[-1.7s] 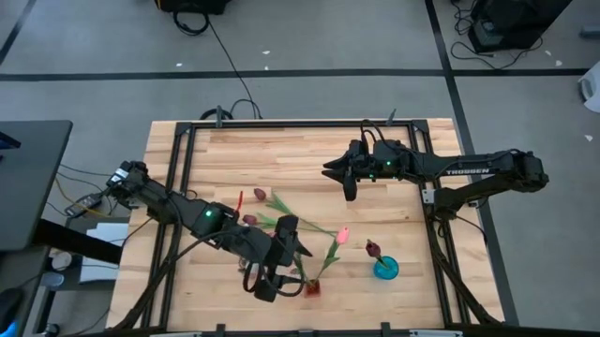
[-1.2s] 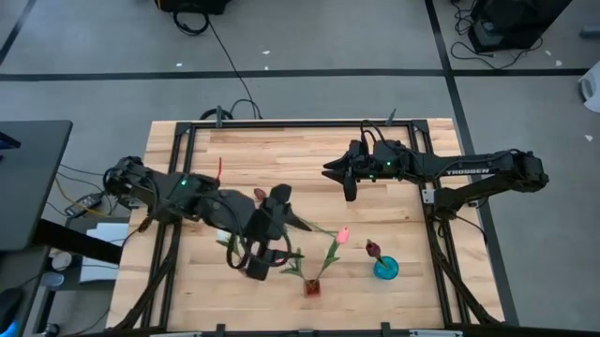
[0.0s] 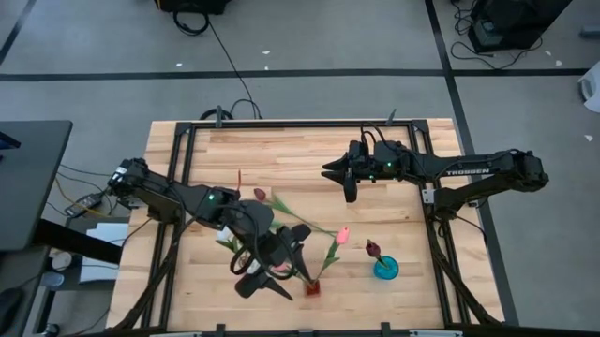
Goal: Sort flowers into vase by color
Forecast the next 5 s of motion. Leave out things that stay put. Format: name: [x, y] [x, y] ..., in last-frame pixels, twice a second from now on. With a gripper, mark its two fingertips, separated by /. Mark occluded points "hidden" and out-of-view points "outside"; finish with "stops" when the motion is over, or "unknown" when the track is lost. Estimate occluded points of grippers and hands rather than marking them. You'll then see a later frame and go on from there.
robot's left gripper: [309, 279]/[292, 298] [307, 278]/[299, 288] [300, 286]/[298, 287] [299, 264]/[297, 266] [256, 232]/[255, 234] [237, 193]/[236, 195] [232, 185]/[232, 187] [232, 189]/[232, 190] [236, 199]/[236, 200] [241, 213]/[241, 214] [242, 216]/[242, 217]
robot's right gripper: [321, 174]/[323, 167] [321, 173]/[323, 167] [321, 172]/[323, 166] [321, 172]/[323, 166] [321, 175]/[322, 169] [312, 188]/[312, 182] [301, 198]/[302, 193] [311, 198]/[312, 192] [324, 201]/[325, 195] [323, 209]/[324, 202] [336, 221]/[336, 210]

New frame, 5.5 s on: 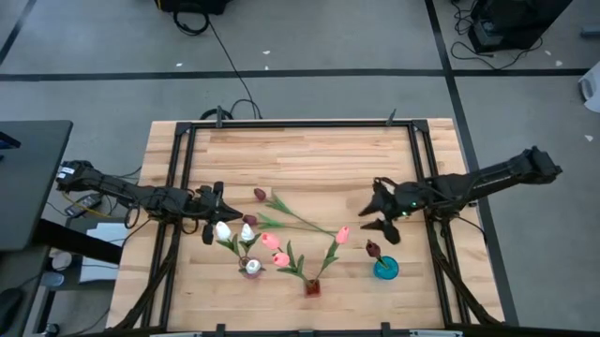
blue glass vase: [385, 268] [385, 268] [385, 268] [385, 268] [385, 268] [385, 268] [384, 266] [378, 257] [368, 240] [363, 234] [359, 227]
dark purple tulip: [377, 254] [377, 254] [377, 254] [377, 254] [377, 254] [377, 254] [376, 253] [369, 248] [360, 241] [359, 237] [358, 233]
robot's left gripper: [243, 215]/[242, 216] [243, 215]/[242, 216] [243, 211]/[243, 212] [242, 206]/[242, 207] stops
robot's right gripper: [360, 228]/[358, 215] [375, 247]/[371, 236] [391, 258]/[384, 247] [403, 270]/[397, 260] [406, 290]/[405, 282] [393, 293]/[396, 286] [386, 289]/[390, 283] [376, 275]/[381, 269] [366, 253]/[371, 247] [358, 240]/[364, 235] [344, 257]/[348, 250]

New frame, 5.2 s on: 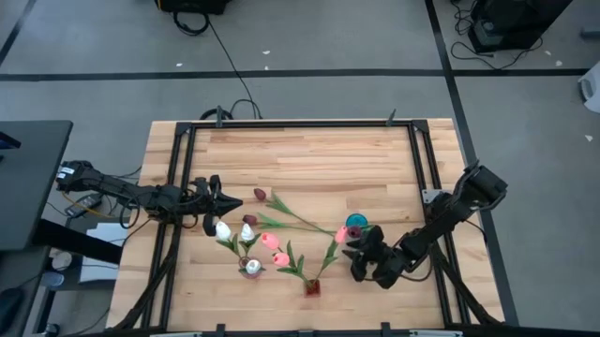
blue glass vase: [357, 225] [357, 213] [356, 198] [348, 185] stops
dark purple tulip: [358, 231] [368, 221] [369, 198] [349, 179] stops
dark purple tulip: [288, 211] [288, 211] [288, 211] [288, 211] [288, 211] [288, 211] [288, 211] [288, 213] [284, 193] [274, 189] [262, 191]
pink tulip: [331, 255] [331, 255] [331, 255] [331, 255] [331, 255] [331, 255] [331, 255] [331, 255] [330, 255] [337, 253] [347, 251]
robot's left gripper: [243, 202]/[242, 203] [243, 202]/[243, 203] [243, 203]/[243, 204] [243, 203]/[243, 204] [244, 205]/[244, 206] [244, 204]/[244, 204] [244, 203]/[244, 204] [244, 204]/[244, 204] [244, 201]/[244, 201] [246, 191]/[247, 194] [252, 180]/[254, 190]
robot's right gripper: [342, 251]/[346, 244] [347, 232]/[352, 225] [344, 214]/[349, 208] [334, 203]/[339, 197] [331, 217]/[334, 210] [328, 234]/[330, 226] [333, 240]/[334, 231] [336, 237]/[336, 235] [334, 220]/[334, 219] [322, 212]/[322, 211] [317, 218]/[317, 218]

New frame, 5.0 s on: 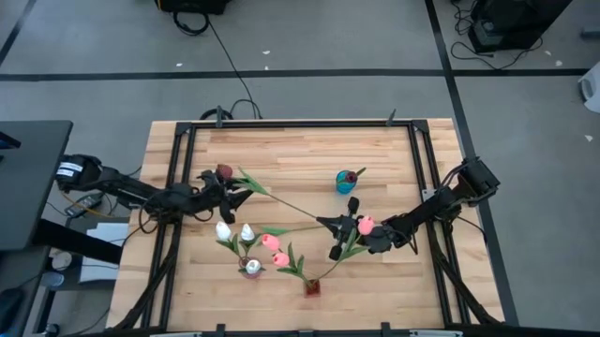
dark purple tulip: [262, 191] [264, 190] [264, 190] [263, 190] [263, 189] [281, 175] [292, 169] [302, 160] [310, 150] [317, 147] [323, 150]
pink tulip: [347, 251] [347, 251] [347, 251] [347, 251] [352, 252] [361, 251] [368, 264] [373, 275] stops
robot's left gripper: [252, 180]/[254, 190] [260, 179]/[262, 189] [265, 185]/[265, 197] [263, 178]/[264, 187] [264, 183]/[264, 185] [290, 173]/[290, 174] [296, 164]/[296, 165] [308, 155]/[308, 156] [320, 147]/[321, 148] [324, 142]/[324, 143] [328, 144]/[328, 145]
robot's right gripper: [317, 218]/[317, 218] [316, 221]/[316, 220] [317, 219]/[318, 218] [316, 224]/[316, 222] [314, 233]/[316, 223] [322, 233]/[325, 223] [333, 225]/[336, 214] [341, 214]/[344, 203] [352, 204]/[356, 194] stops

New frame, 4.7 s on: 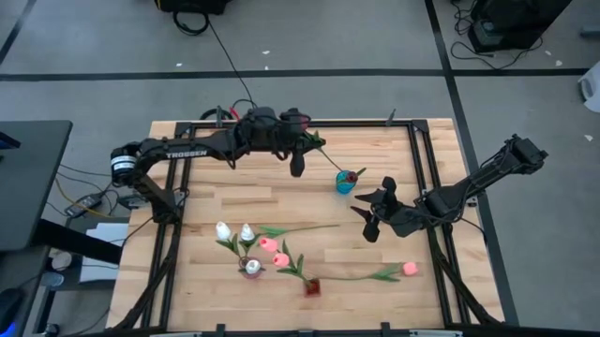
dark purple tulip: [351, 177] [351, 177] [347, 177] [344, 178] [343, 178] [341, 177] [335, 175] stops
dark purple tulip: [318, 146] [327, 152] [336, 156] [338, 158] [335, 159] [332, 160] [328, 159] stops
robot's left gripper: [324, 141]/[324, 142] [330, 148]/[330, 149] [346, 159]/[346, 160] [339, 157]/[338, 170] [329, 161]/[327, 174] [330, 164]/[329, 169] [328, 164]/[328, 165] [327, 157]/[326, 164] [316, 159]/[314, 172] [300, 148]/[299, 162] [268, 162]/[267, 178]
robot's right gripper: [351, 207]/[355, 197] [350, 207]/[355, 197] [349, 209]/[353, 199] [349, 213]/[353, 202] [348, 212]/[352, 202] [349, 209]/[353, 199] [347, 216]/[350, 206] [345, 213]/[349, 202] [345, 215]/[348, 204] [350, 217]/[352, 207] [344, 230]/[345, 220]

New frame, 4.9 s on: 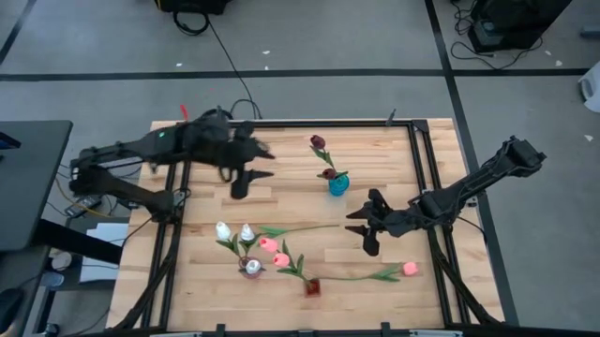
dark purple tulip: [284, 231] [284, 231] [284, 232] [283, 232] [283, 226] [282, 220] [281, 222] [280, 224] [277, 209] [269, 185] [266, 185]
robot's left gripper: [275, 157]/[274, 172] [254, 182]/[254, 196] [252, 189]/[254, 200] [253, 193]/[253, 204] [253, 194]/[254, 206] [254, 193]/[254, 205] [255, 196]/[255, 208] [256, 196]/[255, 208] [258, 197]/[257, 208] [259, 197]/[259, 208] [269, 183]/[270, 195]
robot's right gripper: [345, 227]/[347, 217] [336, 243]/[337, 234] [325, 236]/[327, 227] [324, 230]/[326, 222] [324, 230]/[324, 229] [322, 228]/[322, 226] [323, 233]/[324, 227] [333, 234]/[334, 231] [328, 222]/[328, 222] [319, 212]/[319, 212] [317, 214]/[317, 214]

